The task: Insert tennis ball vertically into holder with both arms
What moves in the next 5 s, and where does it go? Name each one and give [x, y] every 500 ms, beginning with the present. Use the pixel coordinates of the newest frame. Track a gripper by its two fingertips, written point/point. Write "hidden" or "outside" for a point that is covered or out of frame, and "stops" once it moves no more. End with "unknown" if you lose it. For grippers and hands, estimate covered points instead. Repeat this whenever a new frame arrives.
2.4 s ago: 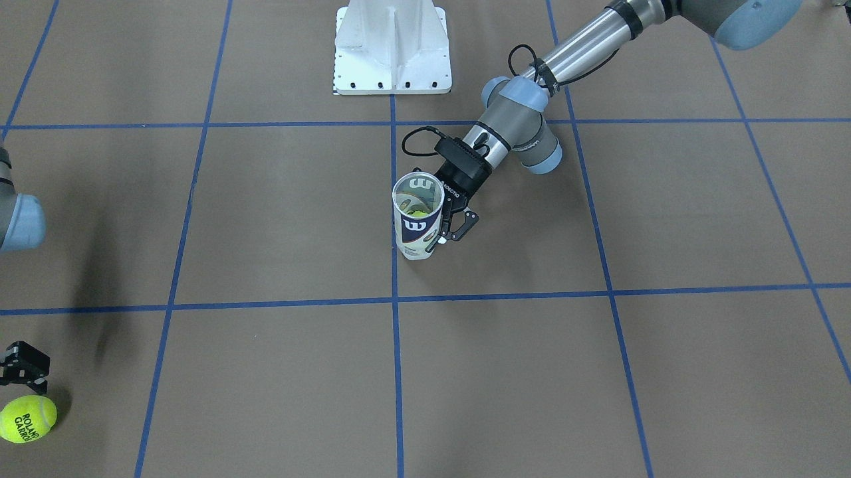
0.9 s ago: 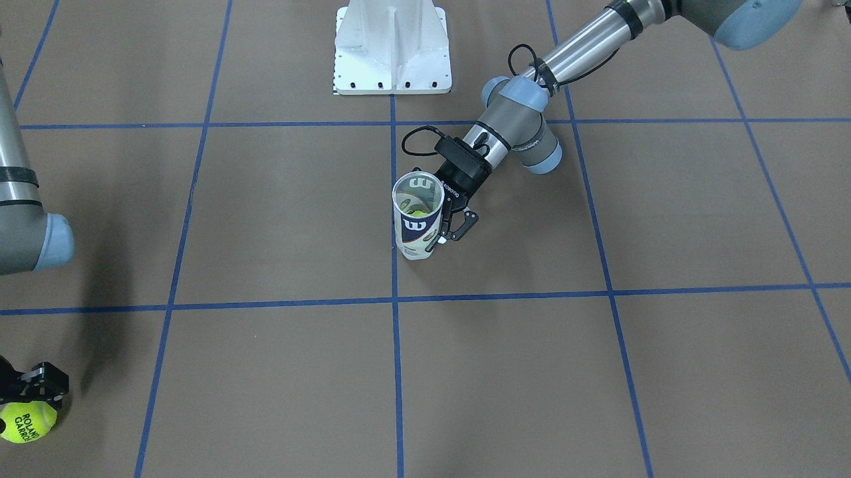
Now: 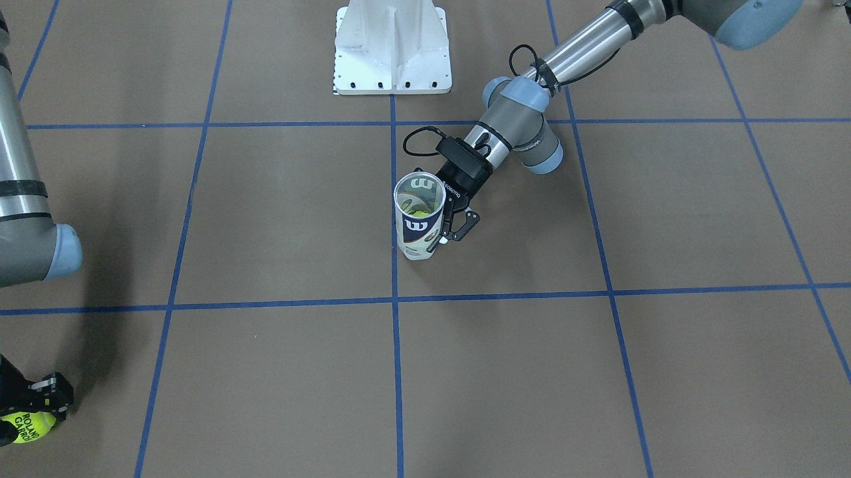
yellow tennis ball: [28, 420] [52, 430] [79, 438] [255, 331] [387, 239] [416, 190] [417, 191] stops
robot's right gripper: [52, 422]/outside [45, 445]/outside [100, 449]/[46, 461] [328, 345]/[283, 347] [428, 233]/[382, 241] [444, 194]/[401, 203] [441, 194]/[401, 201] [435, 188]/[394, 196] [440, 176]/[384, 188] [439, 168]/[400, 178] [420, 177]/[420, 177]

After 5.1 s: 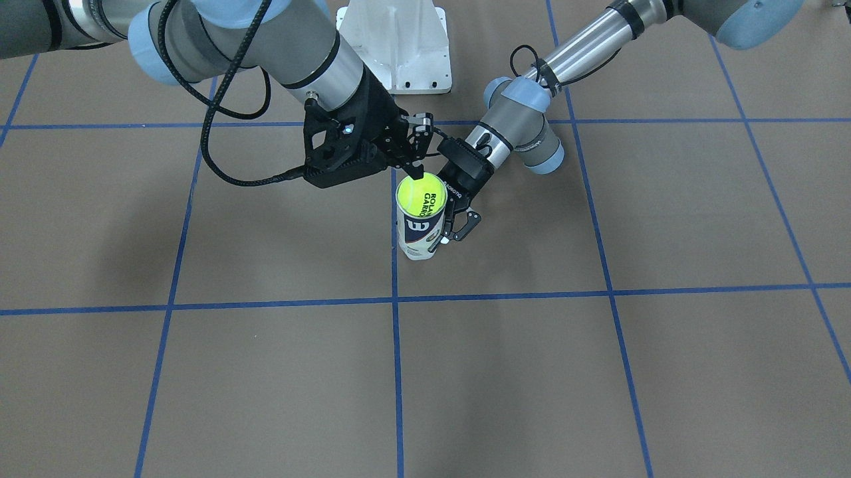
yellow tennis ball: [422, 195] [422, 208] [422, 218] stops
robot's left gripper: [427, 252]/[398, 228] [426, 252]/[397, 228] [426, 252]/[397, 228] [427, 252]/[398, 228] [427, 252]/[398, 227] [435, 253]/[398, 223] [436, 253]/[399, 222] [440, 249]/[402, 218] [446, 246]/[409, 215] [448, 241]/[410, 210] [446, 238]/[409, 207]
robot's right gripper: [420, 178]/[420, 178] [423, 189]/[423, 189] [426, 187]/[426, 187] [423, 184]/[423, 184] [422, 183]/[422, 183] [419, 183]/[419, 183] [418, 184]/[418, 184] [413, 185]/[413, 185] [428, 175]/[393, 186] [437, 163]/[376, 181] [435, 163]/[374, 182]

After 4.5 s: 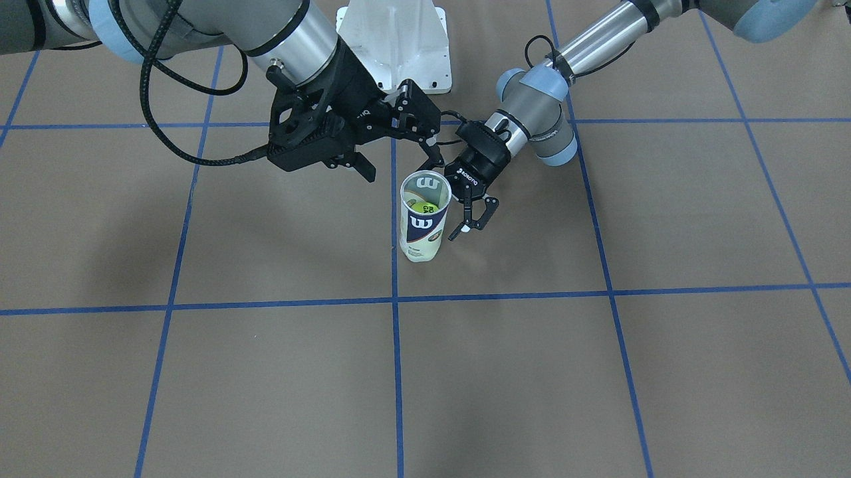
robot's left gripper: [447, 241]/[410, 209] [447, 238]/[410, 206] [465, 227]/[429, 196] [473, 197]/[439, 165] [515, 164]/[479, 131] [656, 209]/[602, 180] [836, 248]/[768, 227] outside outside outside outside
robot's right gripper: [437, 163]/[376, 181] [434, 164]/[373, 182] [432, 166]/[371, 184] [424, 171]/[364, 188] [353, 185]/[294, 200] [191, 225]/[136, 240] [77, 270]/[19, 286] outside outside outside outside

